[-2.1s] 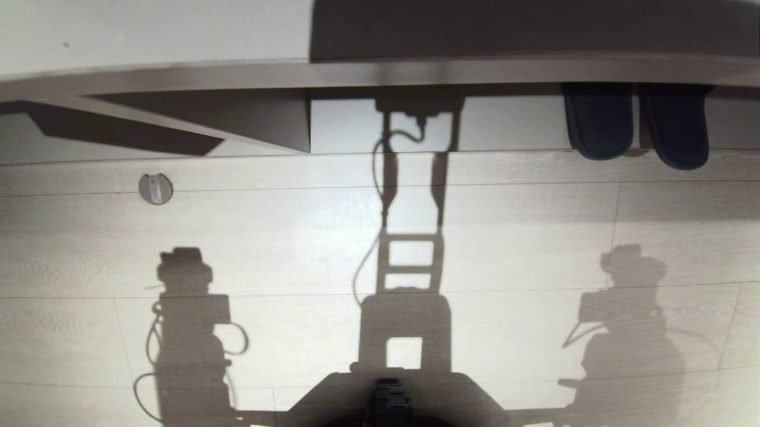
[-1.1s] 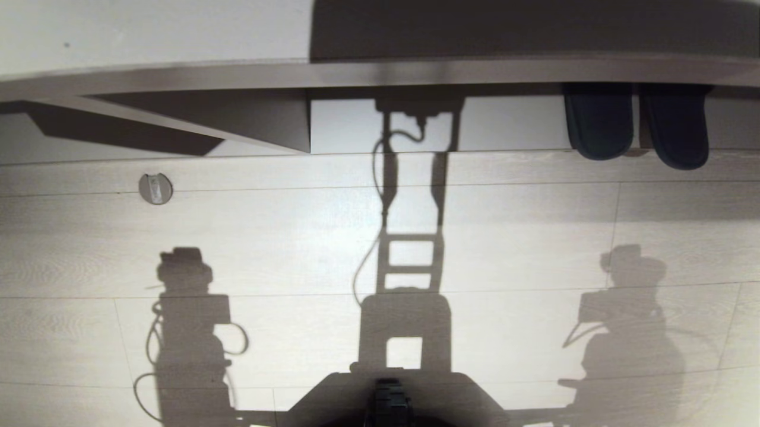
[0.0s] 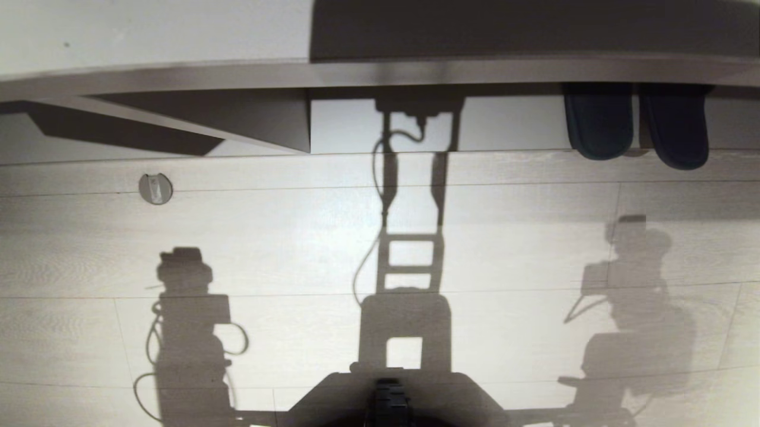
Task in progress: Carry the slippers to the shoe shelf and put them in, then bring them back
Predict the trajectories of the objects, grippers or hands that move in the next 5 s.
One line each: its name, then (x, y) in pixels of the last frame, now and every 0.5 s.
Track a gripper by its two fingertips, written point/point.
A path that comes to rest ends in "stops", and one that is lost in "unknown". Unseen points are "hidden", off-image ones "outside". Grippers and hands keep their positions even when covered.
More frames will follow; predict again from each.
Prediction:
robot's right gripper: outside outside (727, 271)/(729, 271) (695, 229)/(697, 229) (693, 180)/(695, 180) (671, 167)/(713, 165) (660, 179)/(729, 174) (658, 164)/(738, 161) (647, 145)/(727, 143) (647, 121)/(726, 121) (643, 105)/(718, 108)

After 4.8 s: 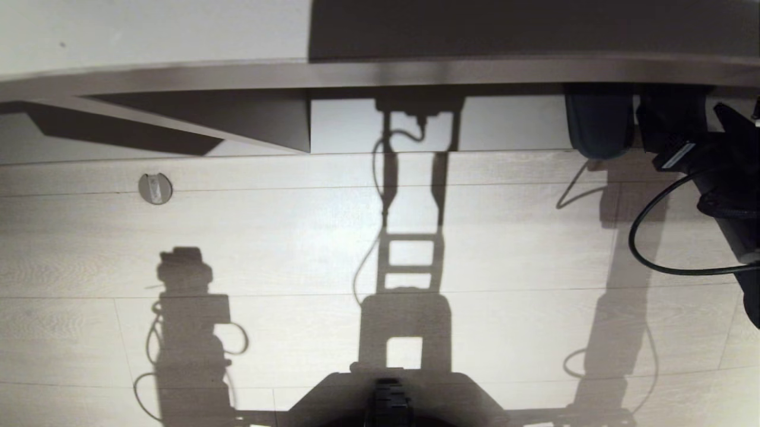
dark blue slipper: (597, 104) (597, 104) (597, 103) (592, 93) (587, 82) stops
dark blue slipper: (672, 110) (672, 109) (672, 107) (668, 100) (664, 93) stops
robot's right gripper: (645, 111)/(722, 113) (639, 98)/(713, 102) (636, 86)/(708, 90) (620, 70)/(691, 74) (617, 60)/(688, 63) (620, 51)/(691, 55) (633, 52)/(678, 54) (657, 51)/(659, 51) (667, 39)/(669, 39) (647, 35)/(666, 36) (632, 37)/(685, 40)

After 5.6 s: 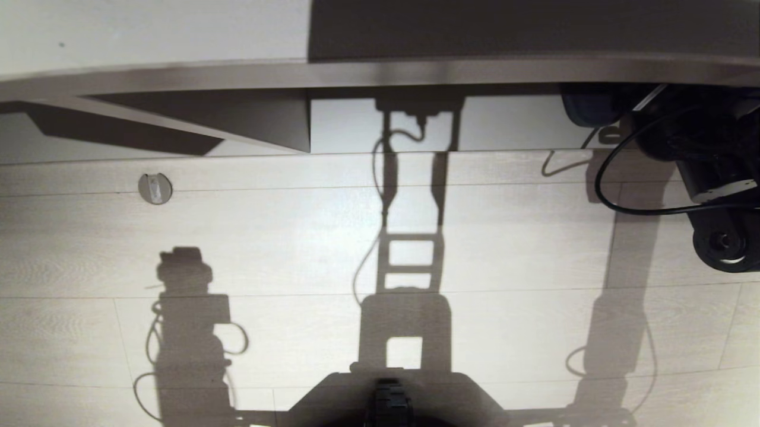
dark blue slipper: (588, 77) (587, 77) (587, 77) (587, 77) (587, 77) (587, 77) (587, 77) (594, 72) (609, 64) (632, 65) (655, 91)
dark blue slipper: (663, 88) (661, 86) (659, 84) (656, 82) (652, 81) (650, 79) (650, 79) (655, 76) (672, 70) (702, 72) (734, 98)
robot's right gripper: (624, 50)/(689, 54) (620, 43)/(689, 53) (621, 34)/(692, 46) (609, 27)/(679, 39) (609, 15)/(679, 27) (608, 13)/(678, 25) (619, 13)/(672, 23) (644, 20)/(647, 21) (661, 10)/(664, 10) (691, 8)/(693, 9) (703, 46)/(706, 46)

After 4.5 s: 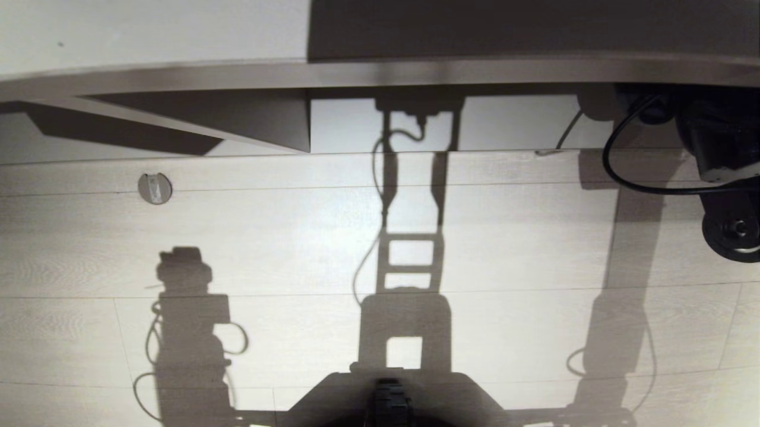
dark blue slipper: (631, 63) (654, 90) (736, 157) (713, 231) (702, 316) (705, 385) (700, 414) (696, 426) stops
dark blue slipper: (699, 70) (732, 97) hidden (759, 243) (759, 330) (759, 397) (759, 419) (759, 426) stops
robot's right gripper: (692, 4)/(694, 5) (697, 46)/(699, 46) outside outside outside outside outside outside stops

